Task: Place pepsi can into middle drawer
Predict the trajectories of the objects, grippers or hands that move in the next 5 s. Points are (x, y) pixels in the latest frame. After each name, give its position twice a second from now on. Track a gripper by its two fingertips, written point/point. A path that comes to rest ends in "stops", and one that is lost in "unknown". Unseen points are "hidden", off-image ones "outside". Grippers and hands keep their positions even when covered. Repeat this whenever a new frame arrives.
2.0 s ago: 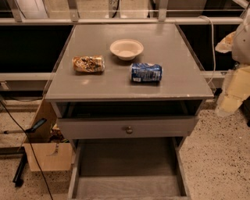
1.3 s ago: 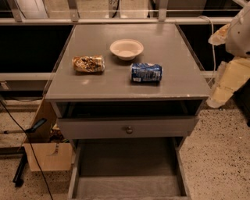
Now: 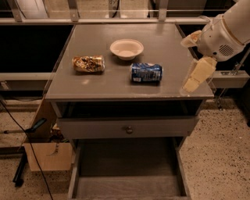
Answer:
robot gripper: (183, 92)/(181, 43) (173, 87)/(172, 41) (165, 81)/(165, 37) (161, 80)/(163, 40) (158, 83)/(160, 44) (156, 86)/(158, 49) (154, 90)/(156, 55) (152, 88)/(154, 58) (151, 85)/(153, 63) (151, 82)/(152, 65) (151, 82)/(152, 65)

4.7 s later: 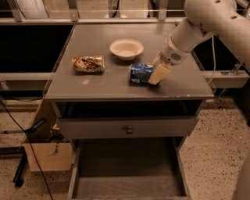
blue Pepsi can: (145, 74) (145, 74) (143, 72) (150, 65) (158, 66) (165, 74) (168, 89) (160, 113) (157, 139) (150, 151) (147, 156)
robot gripper: (151, 82)/(152, 65) (151, 82)/(152, 65) (149, 80)/(150, 63) (156, 74)/(157, 56) (165, 75)/(166, 57) (172, 85)/(173, 64) (175, 102)/(177, 80) (166, 127)/(170, 102) (163, 154)/(167, 129) (155, 165)/(159, 142) (152, 170)/(155, 148)

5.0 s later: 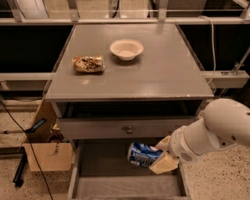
blue Pepsi can: (147, 156) (141, 160) (135, 164) (136, 162) (139, 161) (138, 162) (136, 163) stops
robot gripper: (152, 170)/(155, 148) (146, 173)/(149, 152) (140, 176)/(143, 157) (140, 173)/(144, 155) (143, 173)/(147, 157) (141, 173)/(146, 157) (139, 173)/(144, 157) (138, 174)/(142, 159) stops

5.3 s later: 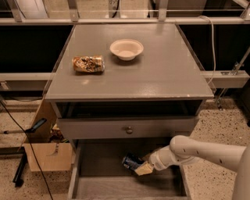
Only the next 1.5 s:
robot gripper: (137, 173)/(142, 159) (137, 176)/(144, 156) (136, 179)/(146, 154) (136, 180)/(147, 152)

